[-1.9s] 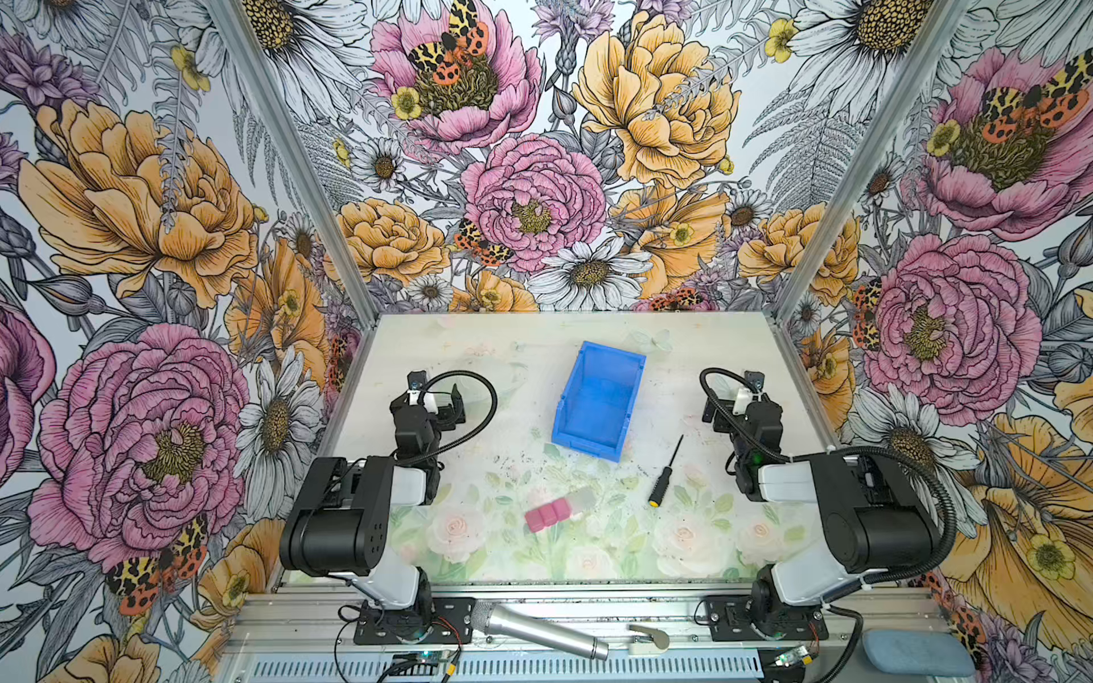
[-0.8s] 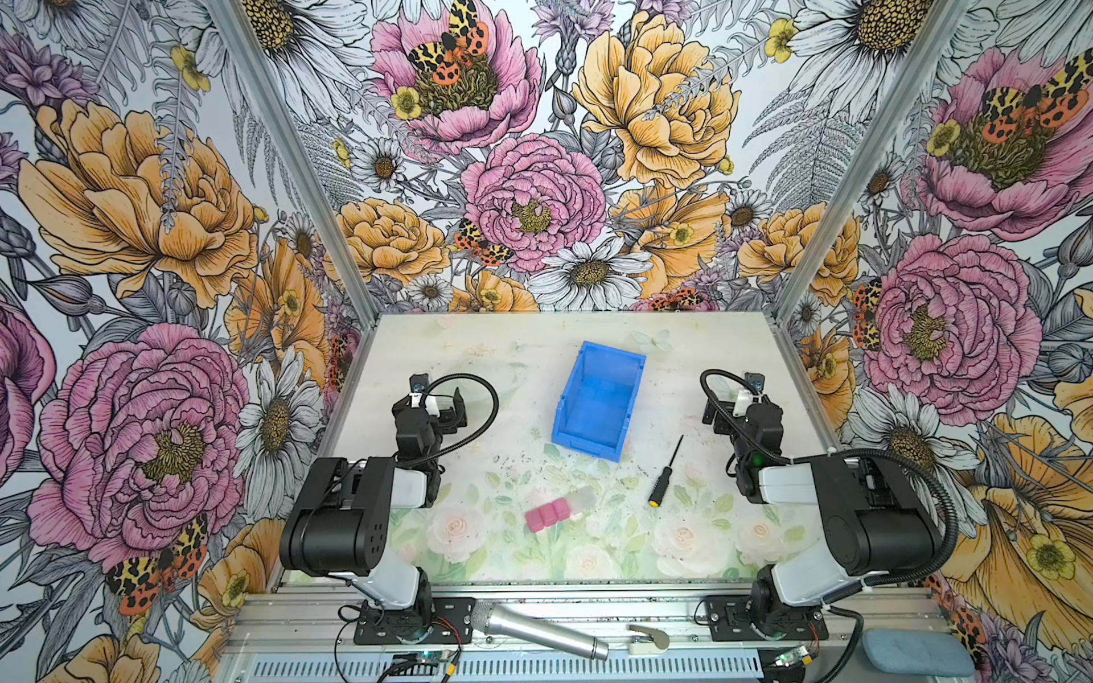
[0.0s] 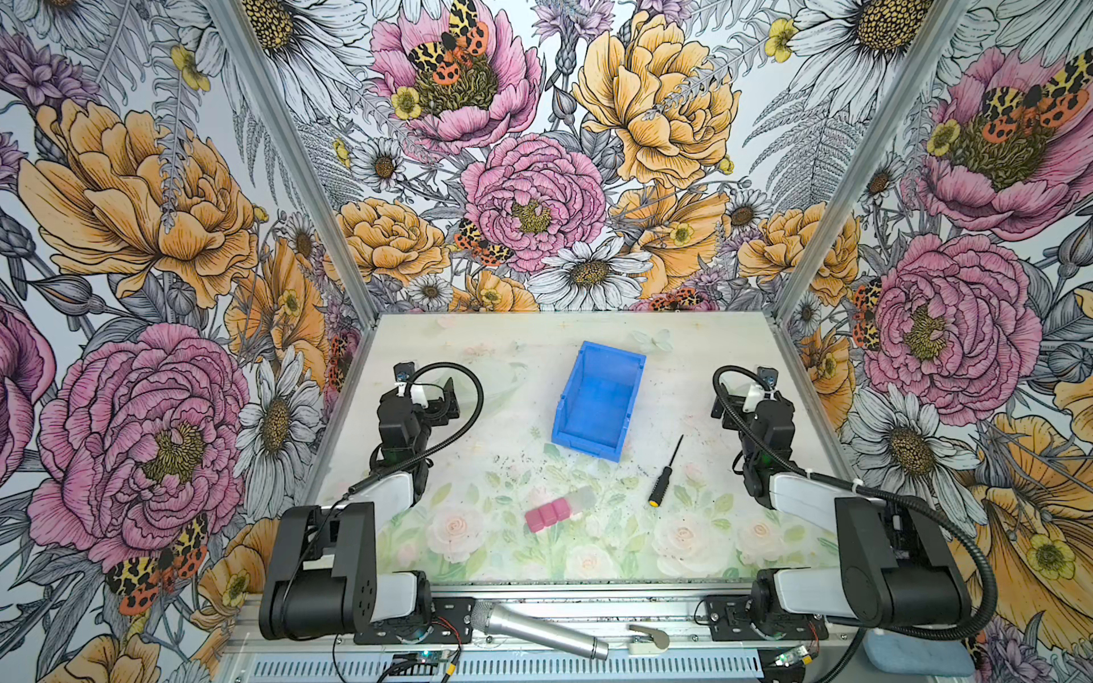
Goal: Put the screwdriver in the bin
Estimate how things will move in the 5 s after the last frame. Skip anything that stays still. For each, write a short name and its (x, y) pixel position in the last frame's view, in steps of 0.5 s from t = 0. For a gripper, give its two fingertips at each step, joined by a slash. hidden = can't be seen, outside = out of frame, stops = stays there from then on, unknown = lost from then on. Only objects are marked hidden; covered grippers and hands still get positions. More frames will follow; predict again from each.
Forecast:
black screwdriver with yellow cap: (664, 475) (664, 475) (664, 475) (664, 475) (664, 475) (664, 475) (667, 476) (672, 470) (666, 426) (639, 385) (608, 387)
left gripper: (406, 379)/(451, 377) (422, 371)/(461, 377) (498, 393)/(524, 407) (506, 397)/(527, 412) (525, 407)/(541, 424) (541, 420)/(556, 438) (543, 422)/(557, 442) (542, 422)/(556, 442) (538, 421)/(552, 441) (537, 421)/(552, 438) (544, 423)/(561, 440)
right gripper: (719, 384)/(762, 386) (702, 372)/(743, 371) (688, 411)/(726, 408) (660, 454)/(697, 455) (644, 479)/(683, 483) (644, 486)/(678, 491) (652, 487)/(673, 491) (661, 482)/(677, 486) (655, 438)/(671, 442) (627, 395)/(642, 399) (596, 398)/(612, 401)

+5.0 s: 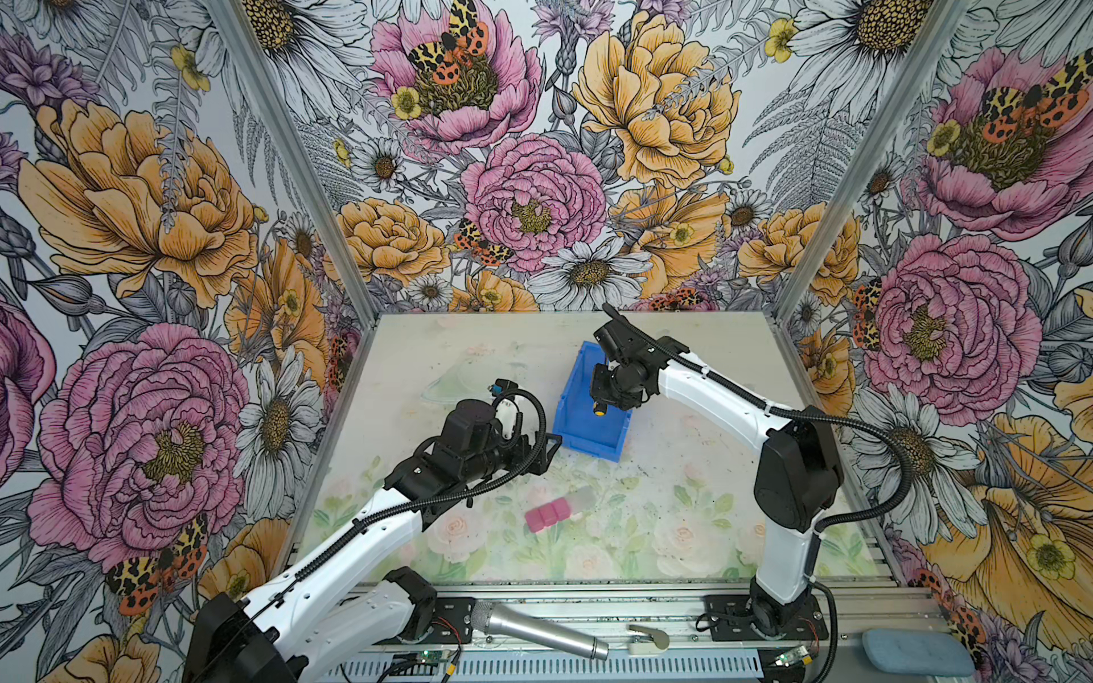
black screwdriver with yellow cap: (606, 388) (598, 389) (594, 389) (593, 389) (582, 400) (576, 406) stops
left gripper: (545, 423)/(562, 441) (551, 425)/(567, 443) (557, 427)/(572, 446) (543, 423)/(561, 440) (534, 421)/(554, 437) (486, 405)/(517, 413) (427, 406)/(467, 406) (409, 423)/(456, 420) (394, 425)/(442, 418) (403, 405)/(449, 400) (407, 396)/(450, 392)
right gripper: (594, 398)/(610, 401) (586, 399)/(602, 403) (582, 400)/(598, 403) (580, 400)/(598, 403) (573, 394)/(603, 399) (579, 373)/(617, 378) (636, 388)/(674, 392) (671, 413)/(710, 414) (687, 404)/(726, 404) (695, 378)/(734, 378) (702, 365)/(742, 366)

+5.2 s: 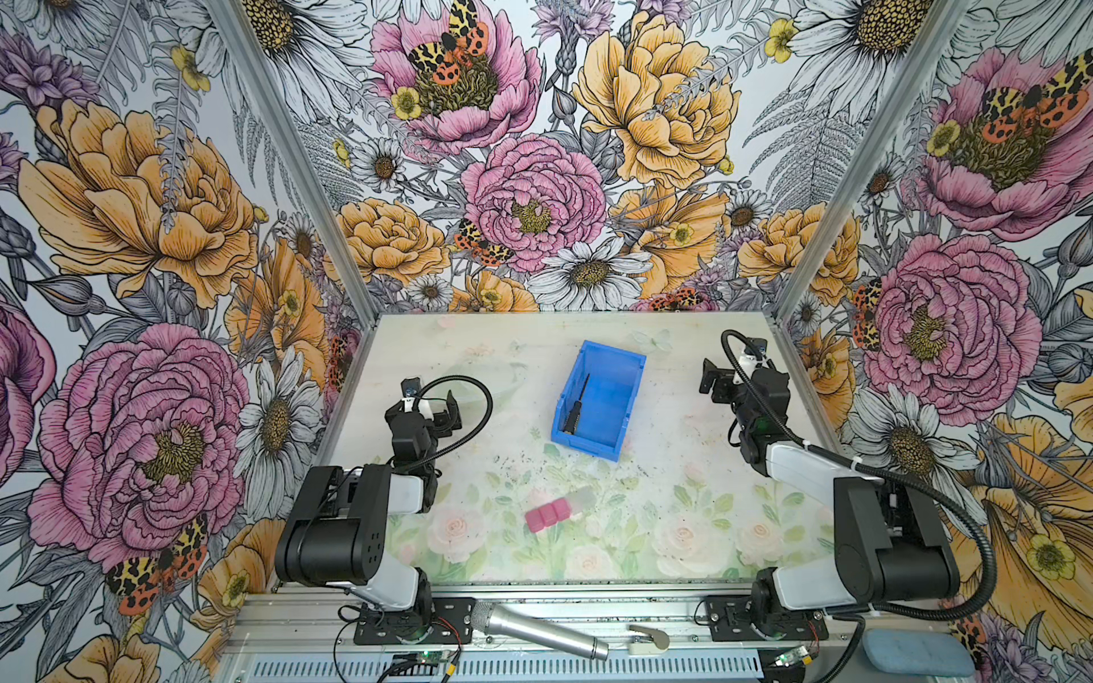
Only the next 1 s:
right gripper: (705, 362)/(746, 364) (709, 388)/(750, 388) (710, 390)/(751, 390)

